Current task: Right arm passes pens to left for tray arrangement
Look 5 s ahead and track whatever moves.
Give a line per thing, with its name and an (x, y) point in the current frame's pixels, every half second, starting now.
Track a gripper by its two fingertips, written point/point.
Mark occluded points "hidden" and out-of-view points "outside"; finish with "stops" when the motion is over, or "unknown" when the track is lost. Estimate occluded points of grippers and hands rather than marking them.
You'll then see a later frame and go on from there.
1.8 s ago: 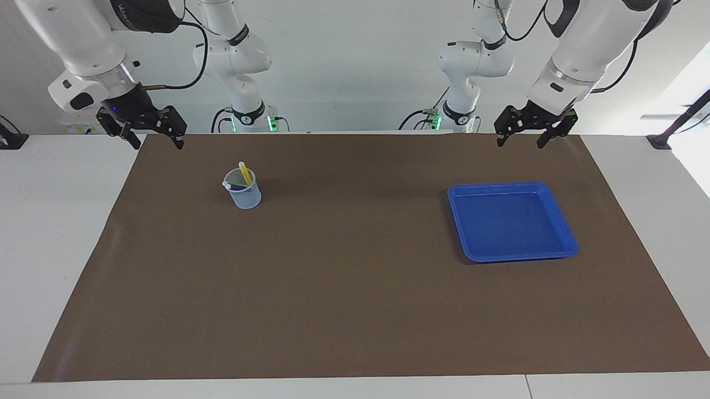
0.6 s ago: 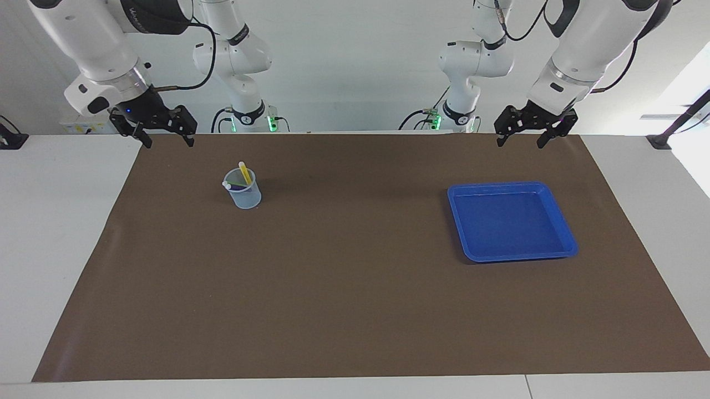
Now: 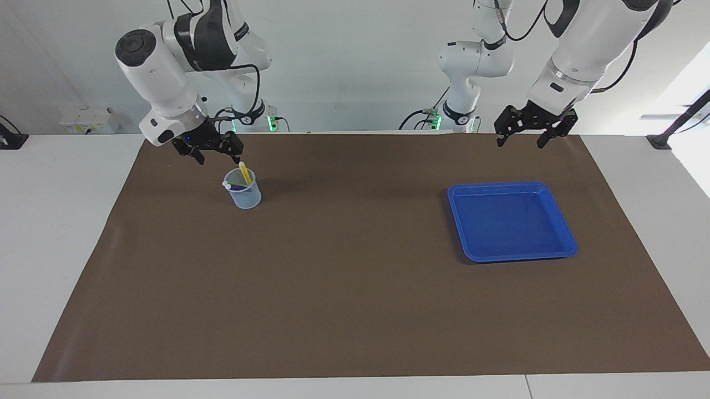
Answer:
yellow pen: (248, 181) (248, 181) (248, 181) (248, 181) (248, 181) (248, 181) (248, 181) (248, 180) (234, 167) (294, 171) (339, 167)
robot's left gripper: (501, 143)/(539, 144) (501, 143)/(539, 144) (501, 143)/(539, 144) (501, 143)/(539, 144) (501, 143)/(539, 144) (501, 143)/(539, 144) (504, 142)/(541, 143) (507, 141)/(544, 142) (510, 142)/(546, 142) (496, 143)/(528, 139) (458, 151)/(473, 137)
robot's right gripper: (204, 162)/(237, 161) (222, 166)/(253, 165) (228, 171)/(257, 169) (235, 169)/(261, 166) (234, 168)/(258, 166) (237, 169)/(254, 167) (242, 169)/(248, 168) (236, 167)/(241, 167) (226, 155)/(232, 154) (287, 158)/(292, 157) (334, 149)/(337, 149)

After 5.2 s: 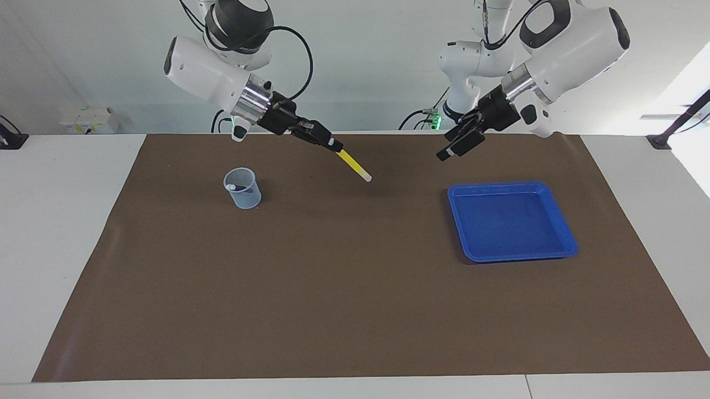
yellow pen: (353, 164) (364, 162) (374, 162) (375, 161) (375, 161) (375, 161) (375, 162) (375, 162) (376, 163) (388, 169) (428, 185)
robot's left gripper: (442, 156)/(449, 139) (408, 171)/(410, 149) (389, 174)/(391, 150) (376, 175)/(379, 151) (373, 173)/(372, 151) (375, 171)/(373, 151) (374, 171)/(372, 156) (372, 167)/(371, 162) (374, 169)/(374, 165) (390, 178)/(389, 174) (431, 192)/(432, 189)
robot's right gripper: (338, 148)/(342, 148) (351, 146)/(354, 146) (363, 146)/(366, 146) (363, 147)/(366, 147) (363, 147)/(366, 147) (362, 147)/(366, 147) (362, 147)/(365, 147) (361, 148)/(365, 148) (359, 148)/(366, 148) (316, 148)/(342, 147) (246, 165)/(278, 156)

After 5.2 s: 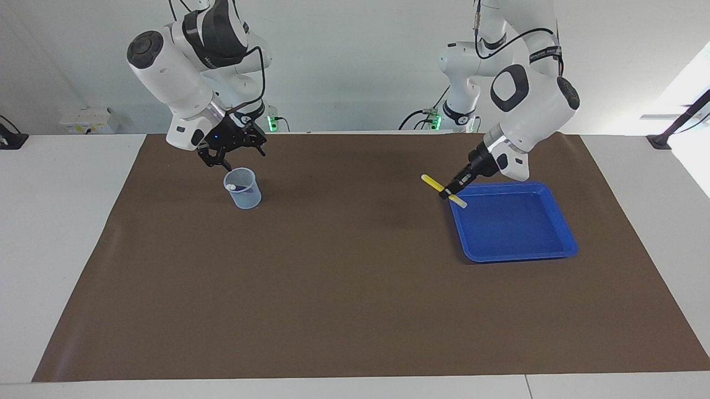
yellow pen: (444, 191) (466, 206) (486, 221) (485, 219) stops
purple pen: (240, 190) (240, 190) (240, 190) (240, 190) (240, 190) (240, 190) (241, 190) (241, 189) (246, 180) (288, 154) (320, 155)
robot's left gripper: (443, 198)/(445, 195) (476, 216)/(481, 215) (483, 228)/(488, 228) (481, 223)/(487, 222) (479, 225)/(484, 224) (474, 227)/(489, 224) (469, 228)/(497, 223) (467, 221)/(496, 217) (451, 202)/(476, 191) (438, 182)/(450, 163) (418, 178)/(416, 151)
robot's right gripper: (232, 168)/(262, 154) (235, 181)/(254, 156) (232, 194)/(241, 172) (223, 193)/(231, 174) (229, 193)/(236, 177) (232, 195)/(238, 181) (234, 192)/(237, 186) (233, 188)/(236, 182) (225, 161)/(229, 156) (272, 146)/(277, 142) (310, 145)/(315, 143)

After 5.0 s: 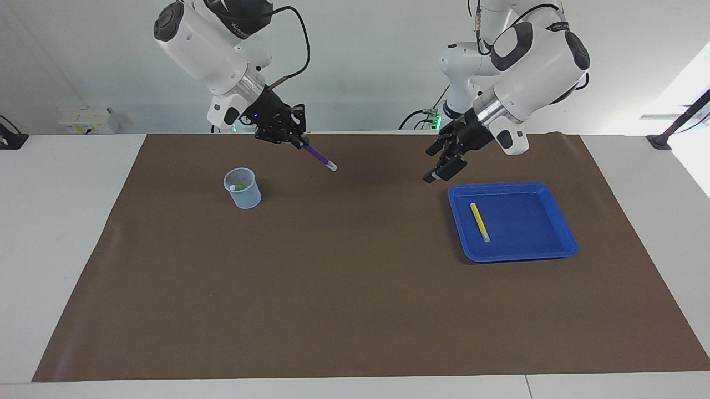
purple pen: (318, 155) (348, 163) (369, 163) (369, 162) (369, 162) (369, 162) (369, 162) (369, 160) (370, 160) (380, 165) (417, 178)
robot's left gripper: (419, 179)/(417, 152) (399, 175)/(392, 147) (374, 169)/(369, 143) (369, 171)/(364, 145) (371, 175)/(363, 150) (367, 173)/(362, 157) (364, 168)/(362, 160) (363, 164)/(362, 159) (366, 166)/(364, 161) (378, 172)/(376, 167) (430, 189)/(431, 185)
robot's right gripper: (309, 145)/(315, 143) (335, 151)/(340, 150) (353, 147)/(358, 146) (352, 148)/(357, 146) (352, 147)/(357, 145) (352, 147)/(357, 146) (352, 147)/(357, 146) (350, 148)/(356, 147) (342, 146)/(358, 143) (291, 148)/(321, 147) (216, 162)/(247, 163)

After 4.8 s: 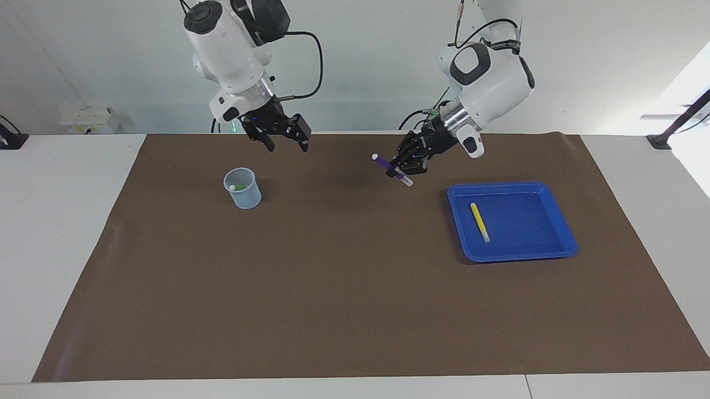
purple pen: (392, 170) (445, 188) (489, 206) (507, 216) stops
green pen: (241, 191) (241, 191) (241, 191) (241, 191) (241, 191) (241, 191) (241, 191) (243, 191) (243, 188) (231, 159) (304, 162)
robot's left gripper: (402, 179)/(402, 175) (462, 200)/(465, 197) (504, 212)/(510, 211) (502, 217)/(507, 216) (498, 220)/(504, 219) (491, 221)/(515, 216) (492, 219)/(518, 214) (473, 205)/(498, 196) (438, 181)/(452, 164) (408, 167)/(415, 146) (409, 172)/(408, 146)
robot's right gripper: (251, 152)/(283, 153) (214, 174)/(244, 174) (214, 186)/(234, 184) (222, 187)/(237, 185) (224, 187)/(241, 185) (227, 188)/(241, 186) (233, 191)/(247, 189) (234, 191)/(244, 189) (236, 190)/(241, 189) (218, 162)/(225, 161) (286, 160)/(291, 160)

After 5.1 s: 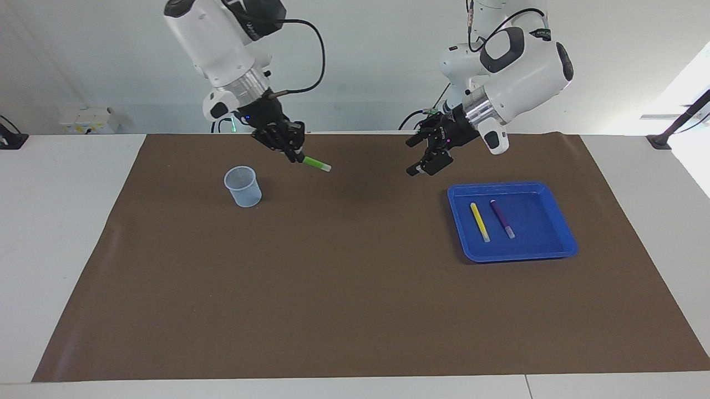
green pen: (313, 163) (358, 159) (370, 159) (375, 158) (375, 158) (374, 158) (373, 158) (383, 163) (421, 173) (474, 191) (517, 209)
robot's left gripper: (410, 172)/(408, 146) (404, 170)/(398, 141) (387, 170)/(377, 141) (384, 173)/(372, 146) (381, 173)/(368, 148) (375, 169)/(369, 157) (373, 167)/(371, 162) (384, 172)/(381, 168) (414, 183)/(412, 179) (476, 200)/(477, 196) (519, 217)/(523, 215)
robot's right gripper: (297, 159)/(302, 159) (356, 153)/(361, 153) (356, 151)/(361, 151) (355, 152)/(360, 152) (355, 152)/(360, 152) (355, 152)/(359, 152) (355, 153)/(359, 153) (340, 150)/(360, 151) (268, 153)/(298, 156) (189, 155)/(226, 156) (160, 159)/(196, 161)

